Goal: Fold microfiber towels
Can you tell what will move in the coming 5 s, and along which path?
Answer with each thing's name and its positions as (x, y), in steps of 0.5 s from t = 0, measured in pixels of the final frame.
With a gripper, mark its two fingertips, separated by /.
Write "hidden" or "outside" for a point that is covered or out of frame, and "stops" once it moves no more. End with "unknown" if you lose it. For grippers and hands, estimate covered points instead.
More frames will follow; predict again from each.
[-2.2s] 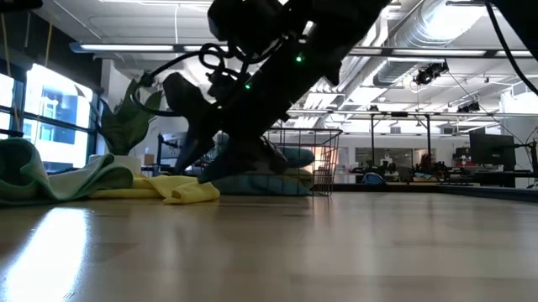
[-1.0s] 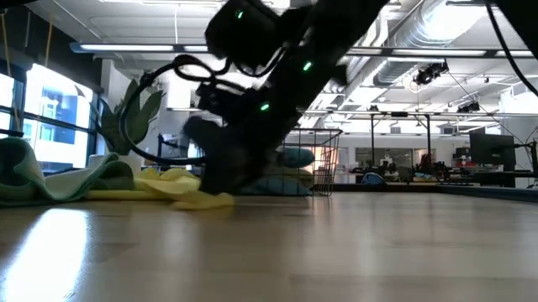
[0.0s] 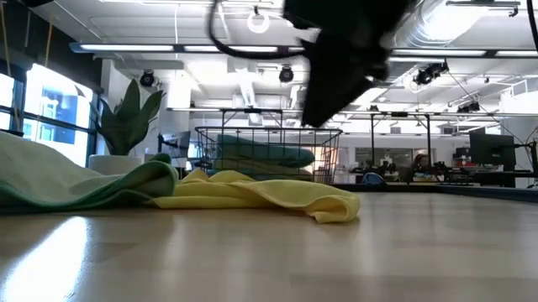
yellow microfiber towel: (252, 195) (290, 199) (325, 202) (350, 203) (376, 203) (391, 204) stops
robot's left gripper: outside outside outside outside outside outside outside (228, 7)/outside (274, 45)/(263, 34) (295, 152)/(287, 154) (279, 179)/(272, 178)
robot's right gripper: (306, 129)/(318, 130) (272, 210)/(289, 206) (405, 243)/(400, 228) (439, 102)/(437, 107) (420, 22)/(423, 39) (530, 44)/(517, 61) outside (500, 32)/(491, 50) outside (456, 11)/(467, 37) (502, 24)/(514, 46)

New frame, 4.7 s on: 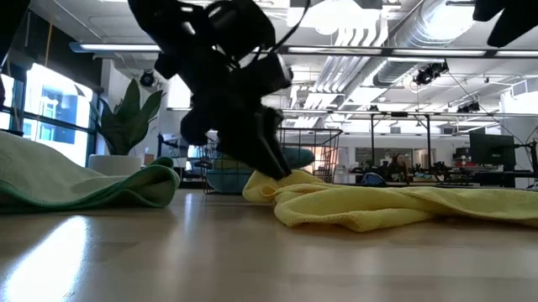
yellow microfiber towel: (391, 204) (390, 204) (389, 205) (388, 205) (387, 204) (346, 168) (338, 161) (329, 155) (323, 153) (322, 155) (319, 155)
robot's left gripper: (289, 171)/(283, 174) (273, 183)/(261, 184) (277, 194)/(267, 199) (270, 197)/(260, 201) (264, 193)/(264, 193) (275, 71)/(275, 70) (272, 29)/(272, 29) (270, 21)/(270, 21) (267, 38)/(267, 38) (268, 43)/(268, 43) (268, 44)/(268, 44)
robot's right gripper: (481, 23)/(496, 46) (514, 24)/(525, 45) (522, 21)/(531, 43) (528, 20)/(536, 42) (528, 28)/outside outside outside (454, 111)/(457, 126) (481, 166)/(478, 173) (469, 183)/(467, 186) (486, 180)/(483, 193)

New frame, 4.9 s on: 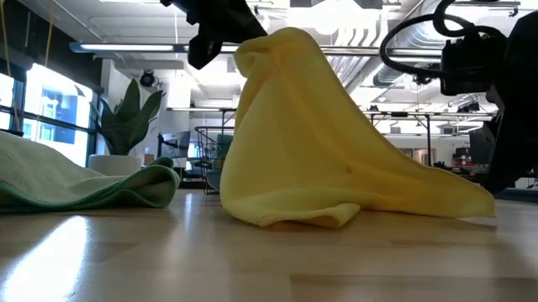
yellow microfiber towel: (320, 155) (315, 155) (331, 141) (360, 119) (389, 96) (391, 75) (397, 100) (448, 139) (444, 140) (417, 130) (383, 120)
robot's left gripper: (268, 44)/(268, 44) (268, 44)/(268, 44) (267, 43)/(267, 43) (276, 10)/(276, 10) outside outside outside outside outside (370, 13)/outside (352, 17)/(372, 1)
robot's right gripper: (492, 182)/(489, 194) (447, 204)/(452, 207) (439, 210)/(443, 211) (475, 110)/(475, 110) outside outside outside outside outside outside outside

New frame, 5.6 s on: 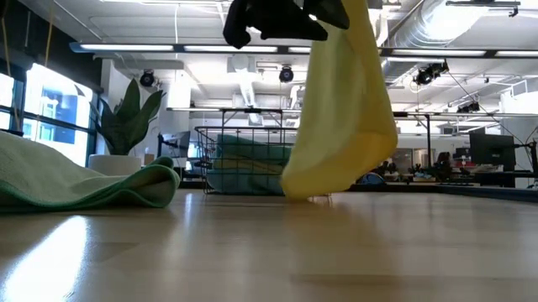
yellow microfiber towel: (343, 107) (330, 111) (332, 113) (334, 116) (353, 105) (353, 80) (356, 81) (360, 83) (364, 83) (346, 91) (266, 120)
robot's left gripper: (328, 33)/(346, 23) (305, 36)/(323, 31) (288, 75)/(306, 71) (281, 120)/(296, 115) (288, 57)/(288, 57) outside outside outside outside stops

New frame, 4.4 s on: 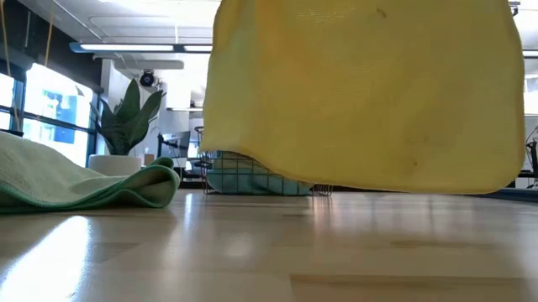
yellow microfiber towel: (366, 84) (269, 119) (253, 121) (237, 124) (234, 125) (234, 127) (235, 131) (235, 136) (238, 141) (242, 147) (248, 151)
robot's left gripper: outside outside outside outside outside outside outside outside (248, 17)/(248, 17) (254, 33)/(254, 33) (257, 24)/(257, 24)
robot's right gripper: outside outside outside outside (268, 0)/(290, 18) outside/(328, 12) (380, 16)/(394, 26) (316, 42)/(326, 69) (247, 70)/(268, 89) (237, 76)/(259, 93) (248, 105)/(270, 118)

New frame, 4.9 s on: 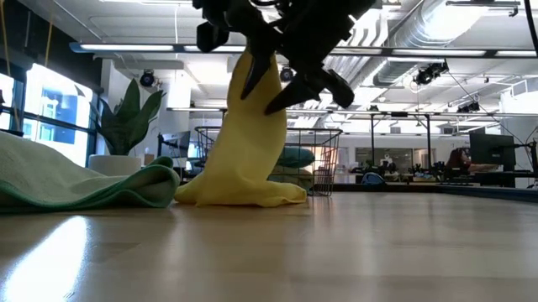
yellow microfiber towel: (245, 151) (259, 149) (273, 148) (282, 147) (282, 147) (283, 144) (292, 109) (299, 97) (306, 90) (310, 95) (317, 96)
robot's left gripper: (257, 22)/(257, 22) (257, 26)/(257, 26) (250, 37)/(250, 37) (248, 41)/(248, 41) (249, 40)/(249, 40) (244, 40)/(244, 40) outside outside outside (211, 31)/(211, 31) (215, 7)/(215, 7)
robot's right gripper: (242, 97)/(263, 112) (269, 120)/(293, 131) (332, 143)/(354, 145) (304, 128)/(329, 137) (317, 175)/(344, 180) (334, 182)/(335, 182) (374, 80)/(374, 80) outside outside (404, 35)/(404, 35) (420, 29)/(420, 29)

